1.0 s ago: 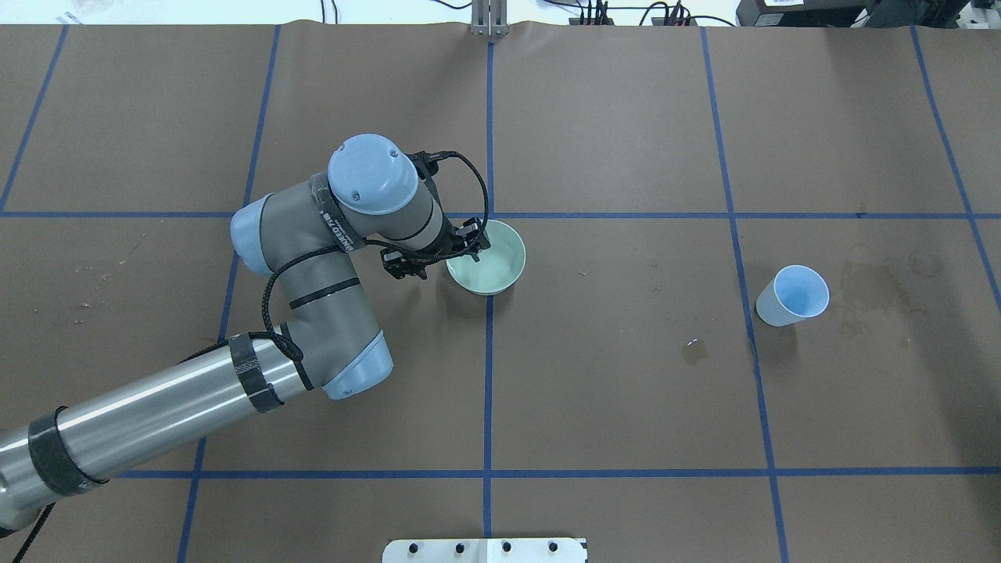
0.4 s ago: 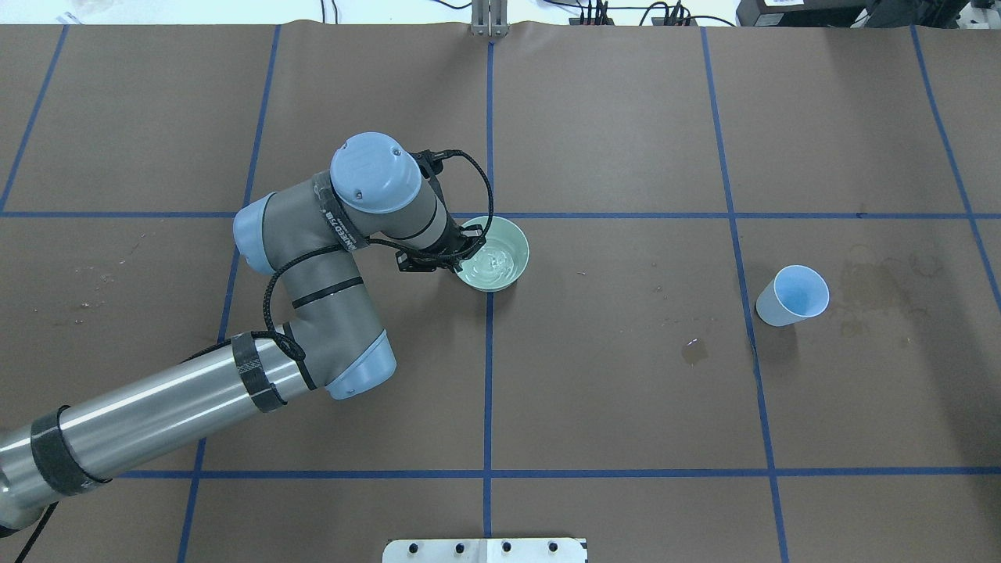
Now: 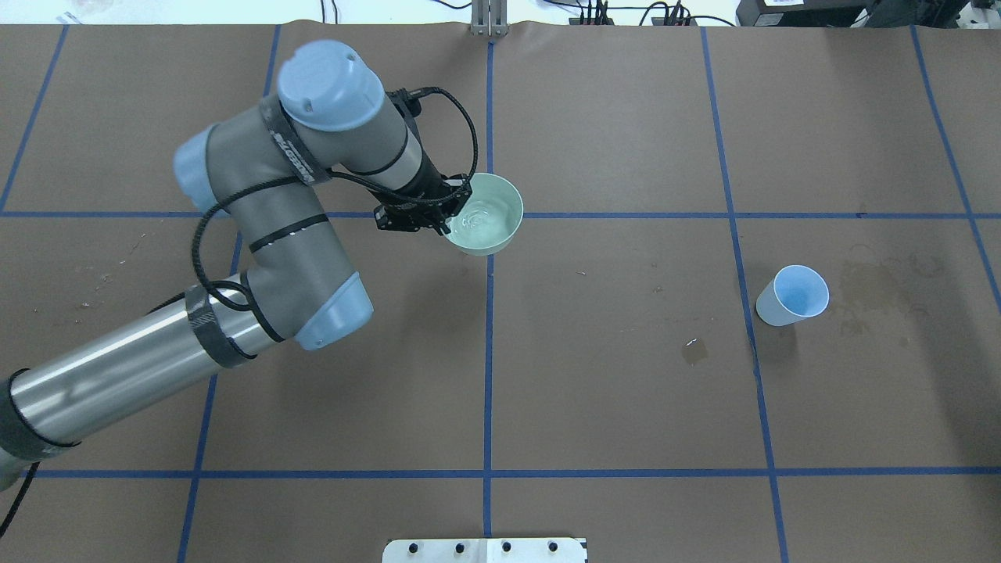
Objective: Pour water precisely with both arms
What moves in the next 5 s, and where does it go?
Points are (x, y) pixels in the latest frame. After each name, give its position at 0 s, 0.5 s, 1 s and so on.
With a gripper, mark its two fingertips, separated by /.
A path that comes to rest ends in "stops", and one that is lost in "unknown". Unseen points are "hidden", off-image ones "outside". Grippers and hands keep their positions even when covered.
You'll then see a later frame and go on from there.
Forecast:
pale green bowl: (482, 214) (357, 219) (237, 227) (177, 259) (117, 290) (84, 308) stops
robot's left gripper: (443, 233)/(444, 232) (319, 228)/(321, 228) (186, 234)/(187, 233) (103, 264)/(105, 265) (60, 297)/(62, 297) (50, 307)/(51, 307) (40, 304)/(59, 305) outside/(51, 274) outside outside outside

